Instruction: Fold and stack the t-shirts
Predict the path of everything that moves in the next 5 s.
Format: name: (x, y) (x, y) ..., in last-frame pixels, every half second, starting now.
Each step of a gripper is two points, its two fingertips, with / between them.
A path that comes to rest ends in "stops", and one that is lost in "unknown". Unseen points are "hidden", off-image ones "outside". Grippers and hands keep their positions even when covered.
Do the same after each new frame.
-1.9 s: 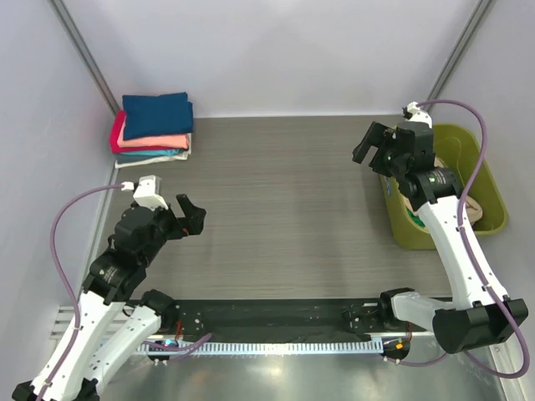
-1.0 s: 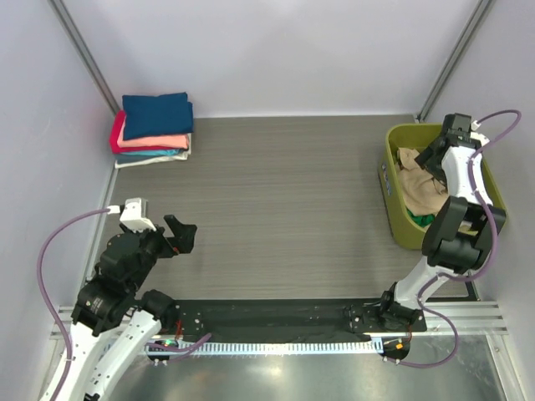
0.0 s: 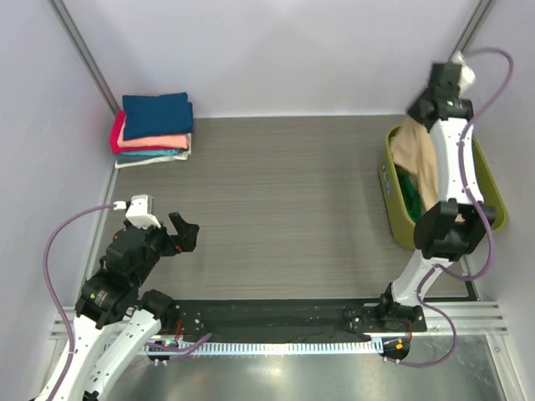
tan t-shirt: (426, 167) (290, 109) (269, 243) (269, 245) (269, 245) (269, 244) (268, 242) (267, 238) stops
robot's left gripper: (168, 227)/(198, 224) (165, 227)/(195, 224) (159, 227)/(189, 223) (179, 215)/(208, 207) (183, 206)/(205, 191) (168, 210)/(195, 200) stops
robot's right gripper: (412, 112)/(412, 113) (346, 72)/(357, 76) (344, 186)/(370, 200) (332, 210)/(359, 220) (336, 218)/(362, 224) (346, 229)/(363, 233) (341, 201)/(341, 202) (329, 172)/(353, 179) (313, 183)/(331, 189) (307, 177)/(322, 183) (297, 171)/(311, 176)

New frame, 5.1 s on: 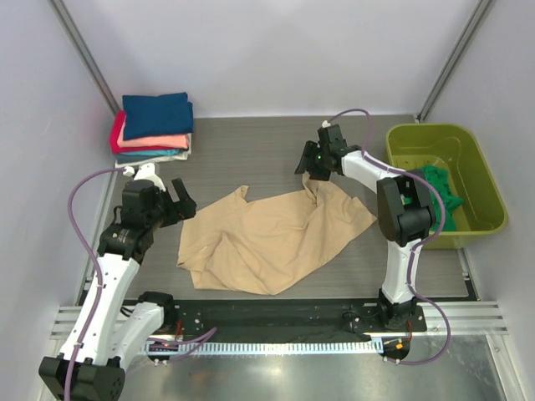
tan t-shirt: (267, 237) (267, 237) (268, 237) (271, 234) (266, 240) (266, 240) (268, 239) (280, 238) stops
robot's left gripper: (167, 211)/(195, 203) (167, 211)/(195, 203) (167, 211)/(195, 203) (180, 205)/(205, 195) (194, 208)/(214, 198) (210, 206)/(225, 198) (222, 202)/(223, 202) (226, 190)/(227, 190) (224, 256)/(248, 260) (215, 231)/(235, 227) (227, 241)/(239, 239)
robot's right gripper: (297, 172)/(311, 177) (300, 175)/(313, 179) (305, 174)/(306, 175) (331, 158)/(331, 158) (333, 199)/(333, 199) (333, 202)/(333, 202) (332, 202)/(332, 202) (342, 195)/(342, 195) (354, 223)/(354, 223) stops

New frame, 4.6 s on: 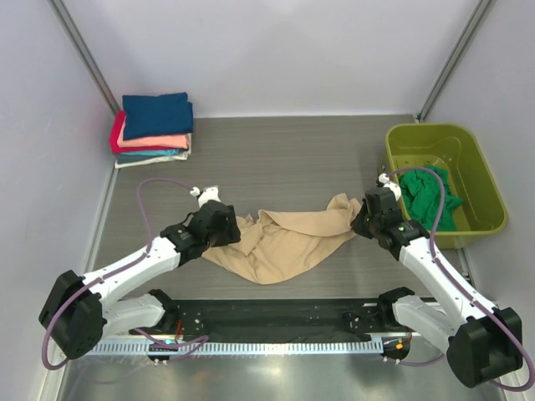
tan t-shirt: (280, 239) (277, 237) (274, 236) (272, 234) (276, 213) (285, 197) (291, 201) (252, 205) (254, 203) (261, 202) (272, 200)
robot's left gripper: (220, 234)/(239, 231) (229, 238)/(239, 237) (234, 222)/(234, 222) (202, 192)/(202, 192) (138, 157)/(139, 157) (131, 96)/(132, 96) (216, 88)/(230, 93) (215, 151)/(239, 154) (200, 202)/(224, 199) (218, 201)/(239, 199) (219, 190)/(241, 188)
robot's right gripper: (353, 224)/(354, 224) (353, 225)/(353, 225) (353, 222)/(353, 222) (360, 189)/(361, 189) (402, 145)/(403, 145) (493, 115)/(494, 115) (358, 114)/(369, 119) (317, 141)/(343, 151) (286, 166)/(306, 174) (317, 171)/(333, 184) (325, 177)/(345, 189)

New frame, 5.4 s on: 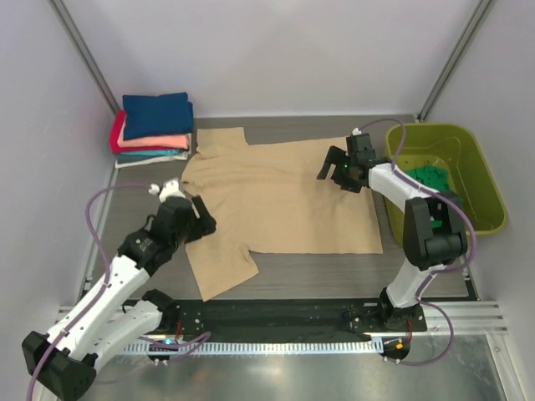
robot's left gripper: (194, 228)/(215, 221) (201, 285)/(216, 278) (198, 297)/(213, 290) (211, 297)/(212, 296) (205, 265)/(206, 264) (187, 247)/(188, 247) (169, 239)/(169, 238) stops
robot's right gripper: (319, 178)/(341, 187) (323, 194)/(347, 203) (326, 201)/(351, 210) (337, 204)/(362, 215) (351, 229)/(375, 246) (359, 233)/(382, 252) (359, 235)/(380, 255) (344, 237)/(362, 249) (341, 235)/(365, 248) (345, 254)/(366, 267) (354, 256)/(363, 262)

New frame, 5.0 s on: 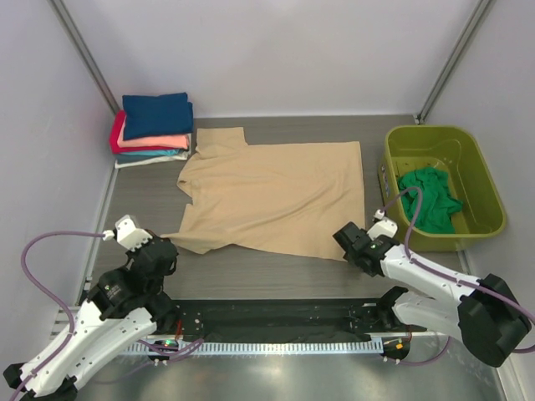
tan t-shirt: (270, 195) (270, 195) (270, 190) (269, 182) (270, 176) stops
robot's left gripper: (166, 239)/(167, 238) (168, 239)/(169, 239) (183, 211)/(184, 211) (199, 181)/(200, 180) (210, 143)/(211, 143) (182, 181)/(202, 174) (176, 233)/(191, 218) (181, 229)/(190, 214) (189, 216)/(194, 206) (189, 202)/(189, 202) (157, 179)/(158, 178)
robot's right gripper: (353, 256)/(364, 263) (355, 255)/(356, 255) (358, 216)/(358, 216) (362, 189)/(363, 189) (362, 169)/(362, 169) (350, 165)/(372, 179) (345, 209)/(366, 221) (342, 210)/(364, 222) (342, 209)/(363, 220) (353, 210)/(358, 212) (356, 212)/(356, 212)

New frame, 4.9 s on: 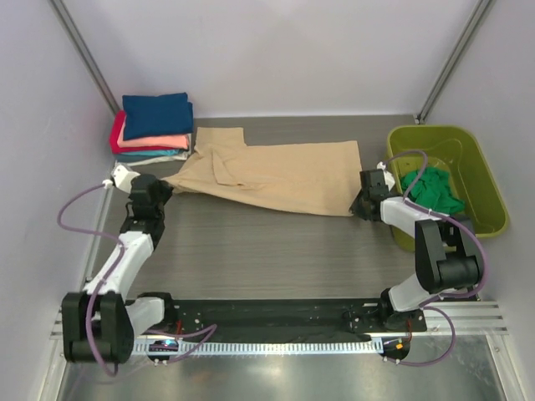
tan t-shirt: (269, 173) (266, 190) (267, 190) (267, 190) (267, 190) (270, 203) (270, 204) (268, 205) (257, 205) stops
robot's left gripper: (162, 182)/(162, 182) (135, 206)/(139, 200) (168, 210)/(177, 200) (200, 224)/(209, 216) (203, 224)/(209, 217) (188, 241)/(192, 234) (190, 228)/(198, 218) (189, 224)/(197, 215) (169, 239)/(177, 226) (194, 146)/(206, 139) (216, 130)/(230, 127)
robot's right gripper: (356, 212)/(356, 212) (358, 226)/(358, 227) (350, 223)/(368, 234) (336, 209)/(352, 217) (338, 208)/(352, 216) (340, 233)/(355, 245) (325, 215)/(344, 224) (310, 216)/(328, 222) (292, 215)/(310, 221) (304, 206)/(327, 211) (315, 211)/(340, 215)

